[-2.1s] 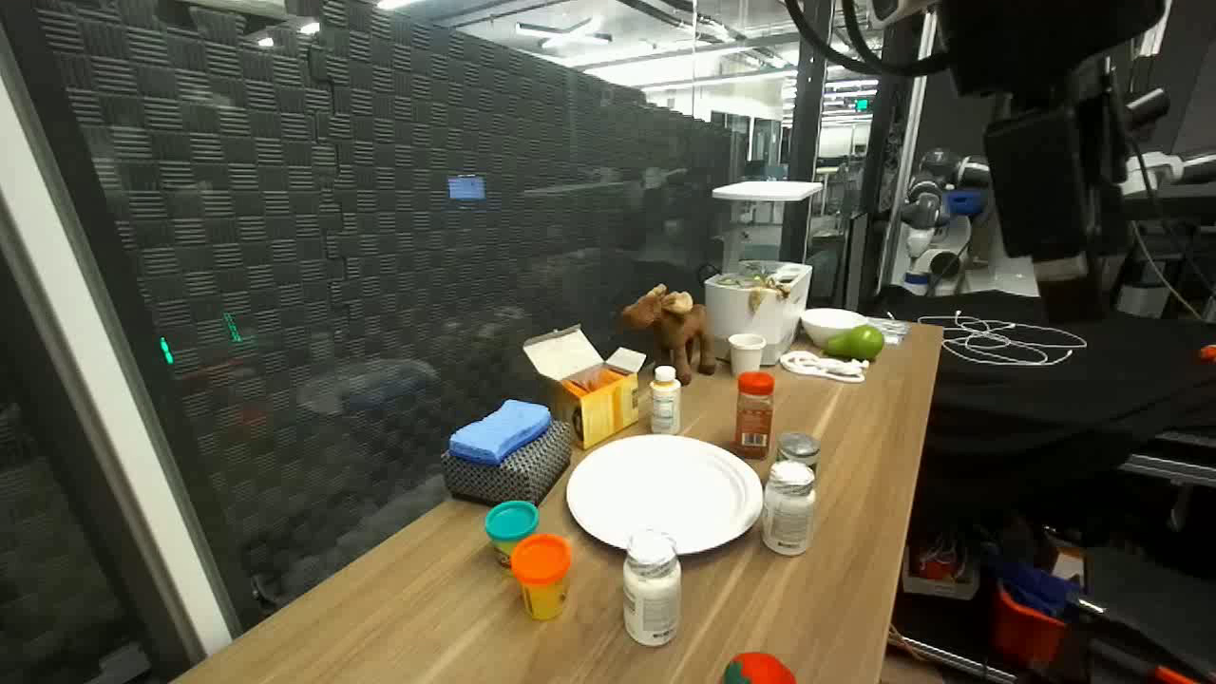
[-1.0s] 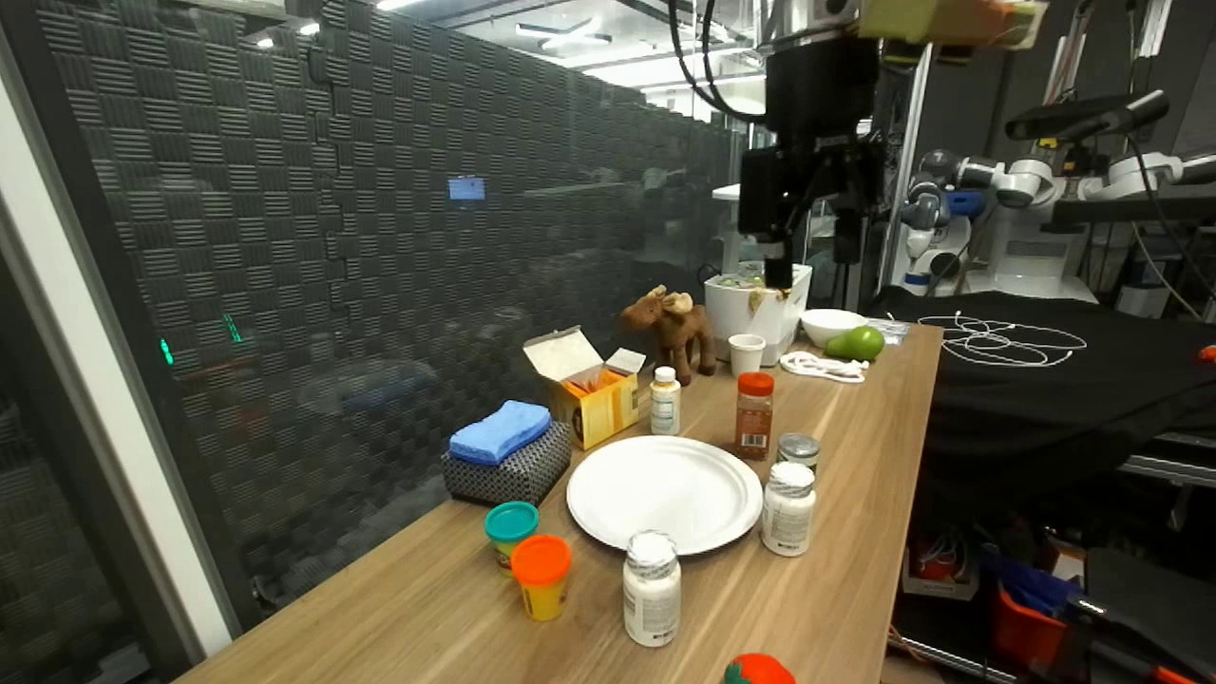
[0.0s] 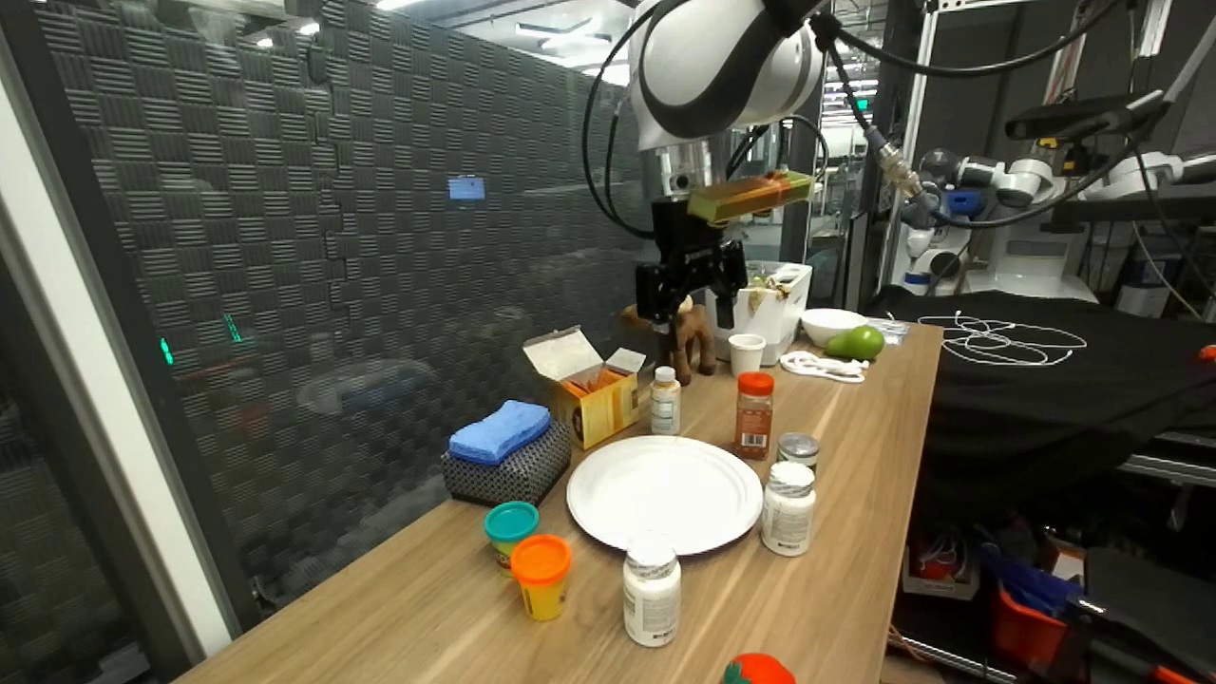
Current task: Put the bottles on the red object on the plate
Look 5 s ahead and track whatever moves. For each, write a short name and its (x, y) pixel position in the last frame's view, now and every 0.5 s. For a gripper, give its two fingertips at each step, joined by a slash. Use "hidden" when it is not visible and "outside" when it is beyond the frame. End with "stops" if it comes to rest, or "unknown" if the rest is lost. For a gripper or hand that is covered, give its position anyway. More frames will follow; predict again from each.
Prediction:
gripper: (727, 327)/(676, 350) (708, 351)/(659, 373) (697, 356)/(650, 378) (682, 365)/(653, 379) (673, 367)/(666, 371) (672, 368)/(665, 372) (684, 360)/(649, 377) (692, 366)/(650, 387) (680, 379)/(664, 387) (676, 365)/(661, 372) (668, 357)/(652, 366)

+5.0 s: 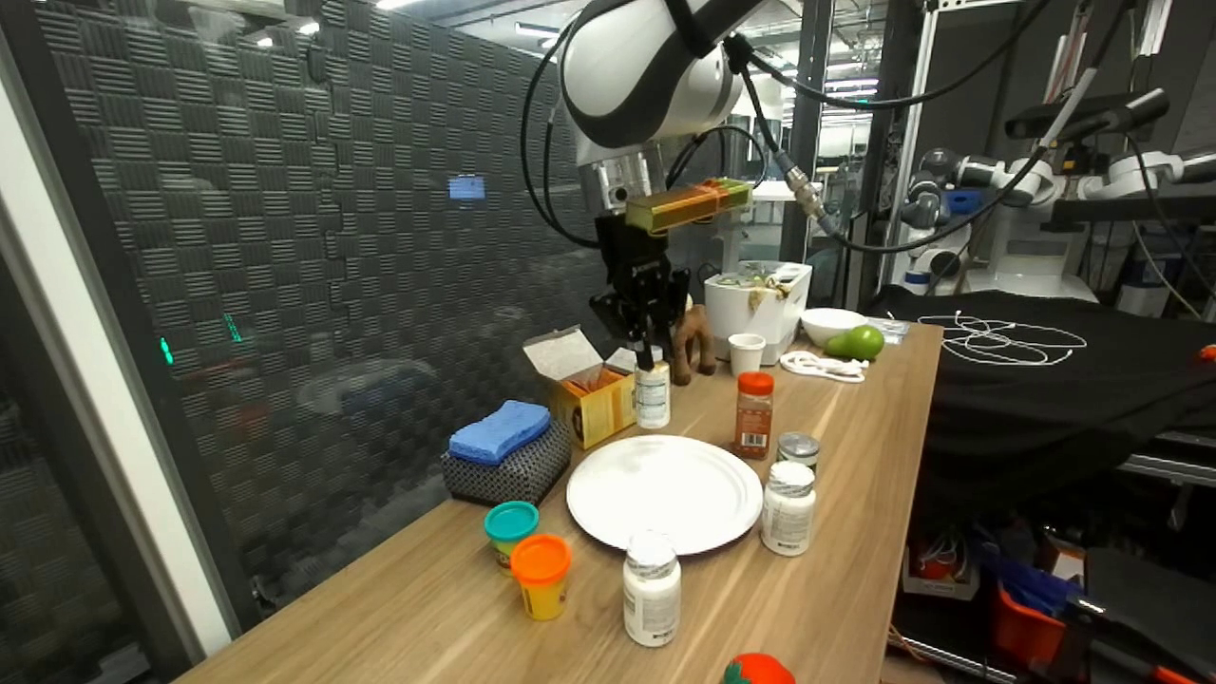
small white bottle with tan label: (652, 389) (637, 430) (644, 445) (639, 452) stops
gripper: (668, 357)/(652, 366) (653, 400)/(635, 411) (658, 411)/(640, 422) (656, 420)/(636, 432) (657, 396)/(615, 419) (666, 391)/(616, 420) (699, 328)/(649, 356) (754, 334)/(704, 357) (779, 363)/(728, 386) (775, 388)/(739, 402) (781, 388)/(752, 399)

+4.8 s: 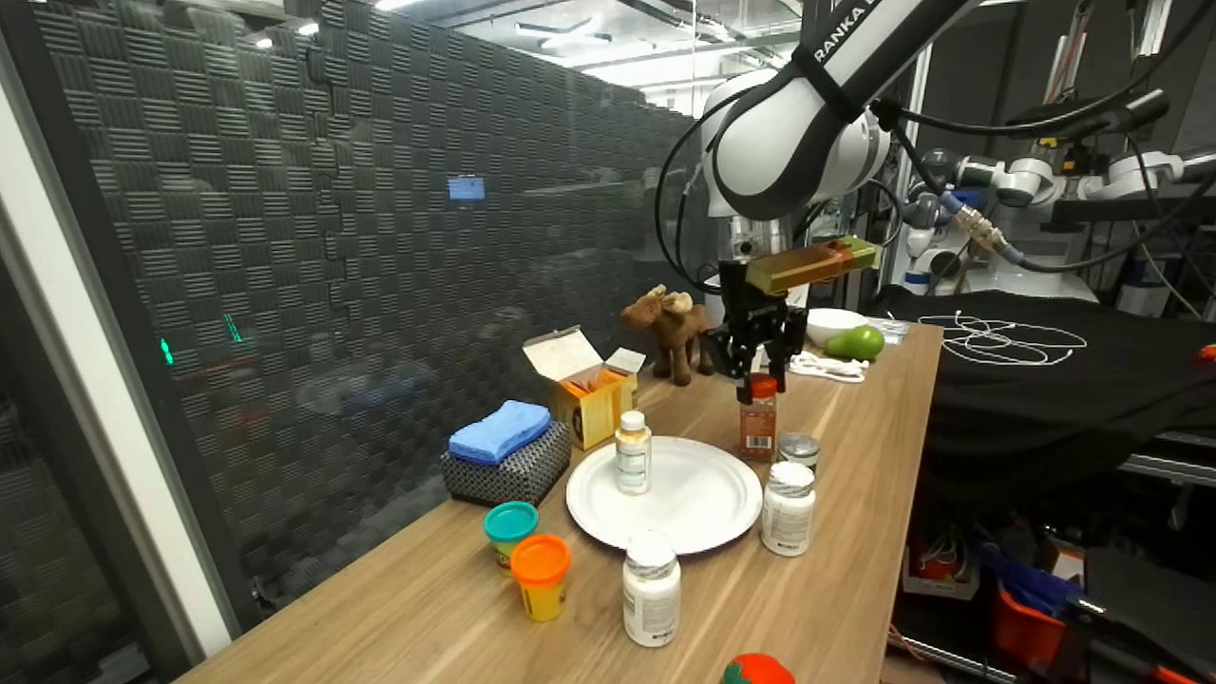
spice bottle with red cap: (758, 418) (747, 381) (695, 376) (678, 405) (663, 430) stops
gripper: (778, 392)/(749, 403) (769, 358)/(740, 370) (714, 347)/(687, 361) (686, 392)/(662, 407) (676, 400)/(653, 415) (677, 386)/(638, 409) (720, 360)/(664, 377) (809, 389)/(740, 400) (840, 425)/(765, 434) (841, 437)/(764, 443) (829, 447)/(772, 450)

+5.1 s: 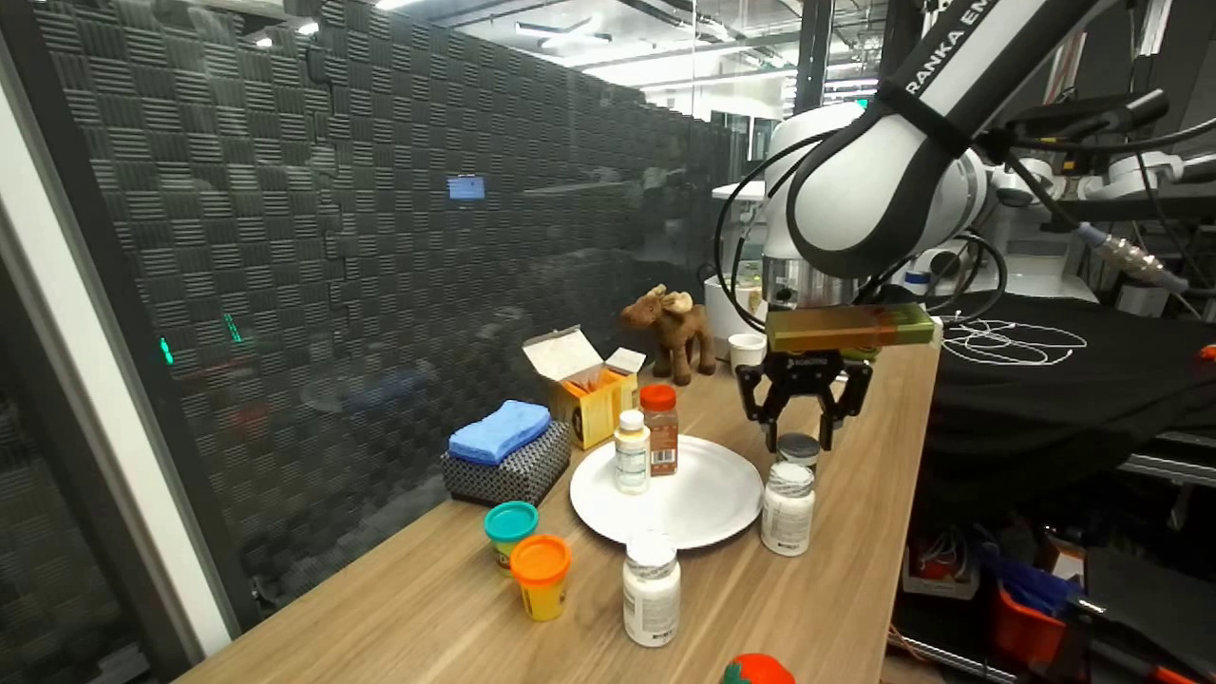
small green tin can: (796, 462) (796, 451) (784, 407) (730, 395) (697, 421) (696, 438) stops
gripper: (825, 447)/(773, 450) (813, 438)/(778, 440) (802, 382)/(773, 393) (731, 364)/(710, 379) (694, 399)/(684, 417) (694, 414)/(689, 432) (696, 416)/(693, 434) (695, 417)/(693, 435) (693, 416)/(689, 444) (693, 407)/(686, 444) (686, 395)/(677, 432)

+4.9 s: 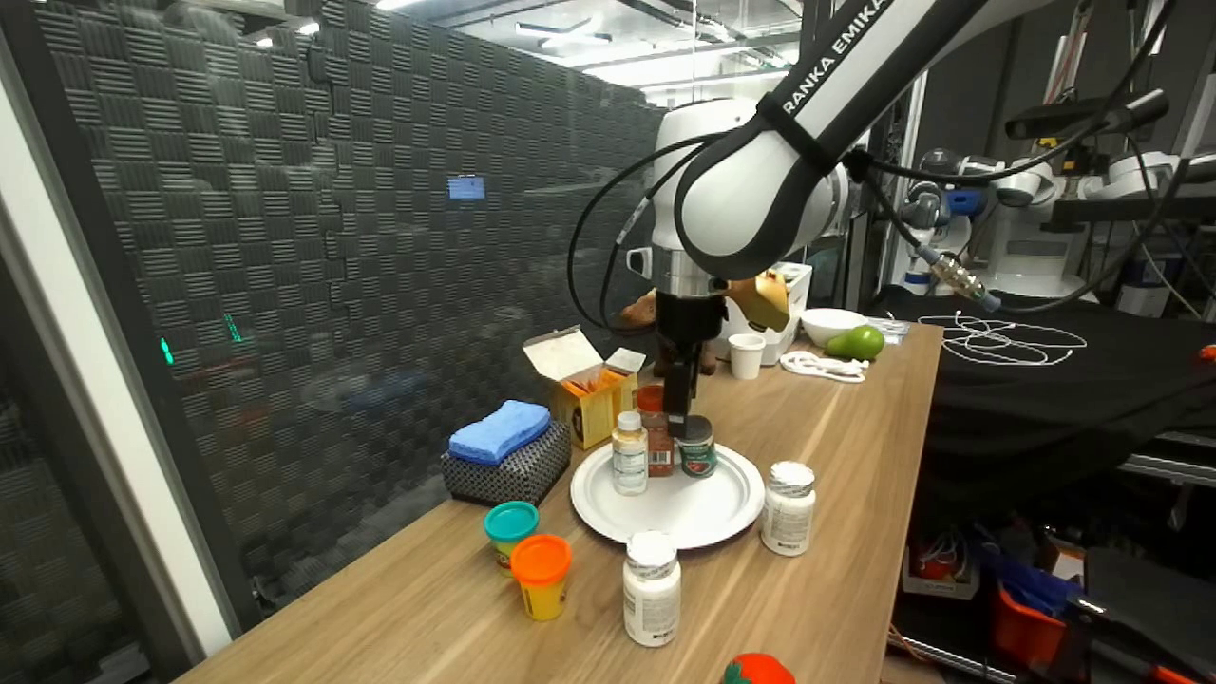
wide white pill bottle: (788, 509) (788, 509) (788, 509) (788, 509) (788, 509) (788, 509) (788, 510) (788, 503) (781, 482) (747, 465) (713, 449)
gripper: (688, 399)/(679, 436) (698, 358)/(677, 392) (769, 356)/(727, 386) (793, 398)/(734, 428) (809, 432)/(743, 463) (815, 456)/(748, 487) (812, 477)/(749, 505) (809, 489)/(771, 505) (805, 451)/(765, 465) (761, 415)/(725, 429) (728, 426)/(695, 442)

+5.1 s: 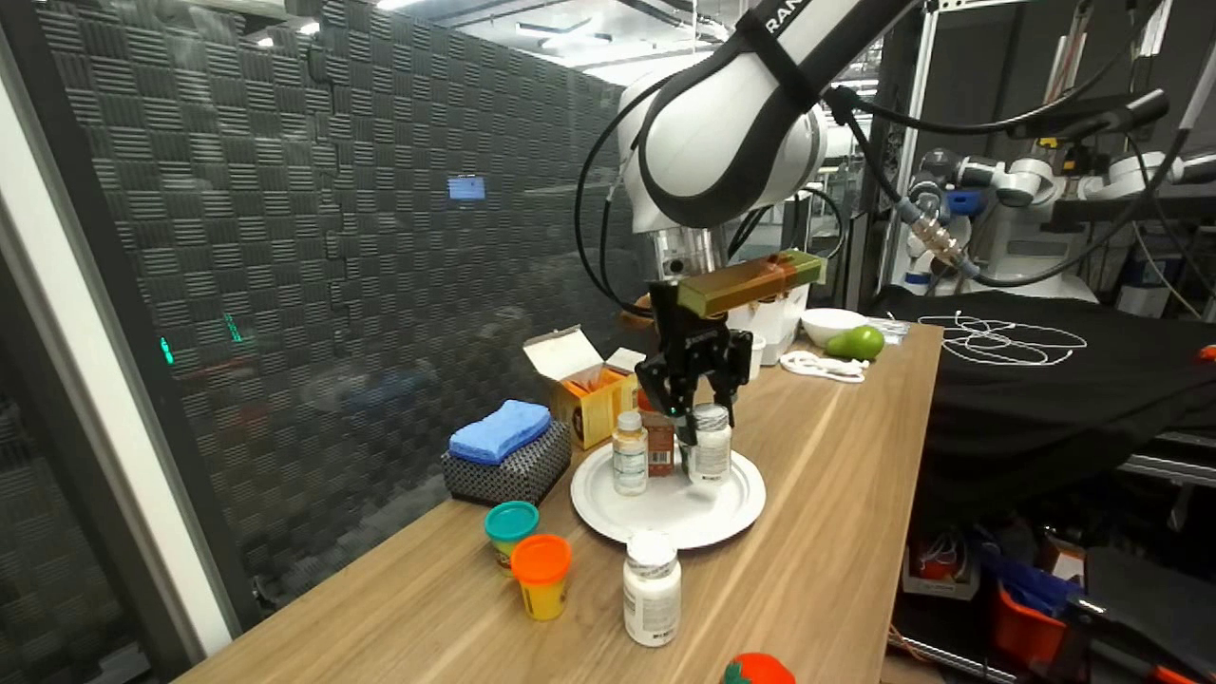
wide white pill bottle: (709, 447) (697, 452) (686, 457) (677, 460) stops
gripper: (726, 427)/(693, 442) (711, 434)/(682, 451) (698, 433)/(672, 454) (691, 415)/(654, 447) (690, 405)/(645, 445) (696, 384)/(646, 423) (696, 379)/(632, 418) (695, 379)/(631, 421) (680, 382)/(615, 424) (585, 408)/(511, 450) (544, 463)/(464, 507)

